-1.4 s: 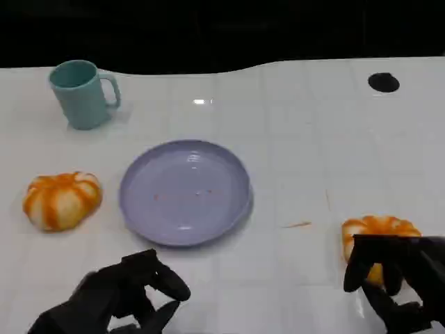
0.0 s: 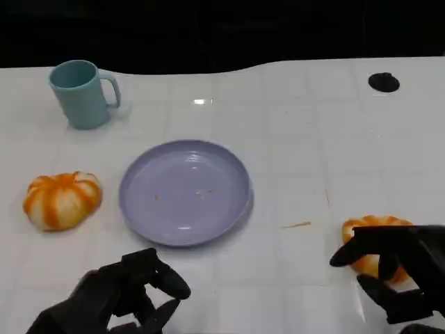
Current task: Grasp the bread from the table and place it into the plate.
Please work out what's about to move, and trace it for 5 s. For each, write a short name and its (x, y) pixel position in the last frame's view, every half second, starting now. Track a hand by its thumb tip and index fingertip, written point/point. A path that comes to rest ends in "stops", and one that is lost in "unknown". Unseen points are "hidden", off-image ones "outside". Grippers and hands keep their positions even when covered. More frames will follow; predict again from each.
orange striped bread bun: (382, 250) (382, 250) (382, 250) (382, 250) (377, 246) (372, 235) (366, 222) (339, 207) (295, 191) (251, 179) (221, 176)
left robot hand: (179, 301)/(189, 295) (179, 301)/(190, 296) (180, 302)/(191, 296) (181, 302)/(192, 296) (184, 302)/(194, 296) (186, 302)/(197, 296) (186, 302)/(197, 296) (187, 302)/(198, 297) (188, 303)/(200, 298) (190, 305)/(202, 300) (192, 307)/(203, 302)
right robot hand: (359, 277)/(332, 263) (372, 281)/(340, 248) (386, 285)/(349, 232) (391, 285)/(354, 228) (378, 272)/(346, 224) (368, 260)/(342, 218) (360, 252)/(338, 214) (329, 238)/(313, 202) (282, 222)/(271, 187) (239, 207)/(228, 173) (211, 201)/(195, 161)

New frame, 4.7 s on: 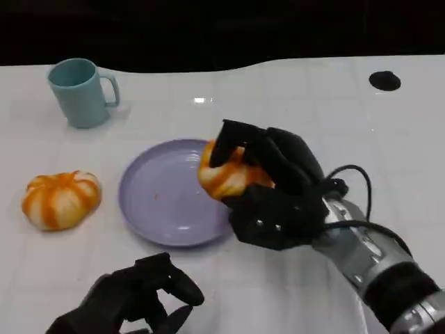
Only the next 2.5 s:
orange striped bread bun: (236, 172) (211, 178) (187, 202) stops
right robot hand: (223, 200)/(212, 166) (202, 202)/(184, 159) (182, 198)/(167, 138) (207, 208)/(186, 143) (266, 242)/(239, 174) (314, 271)/(288, 227)

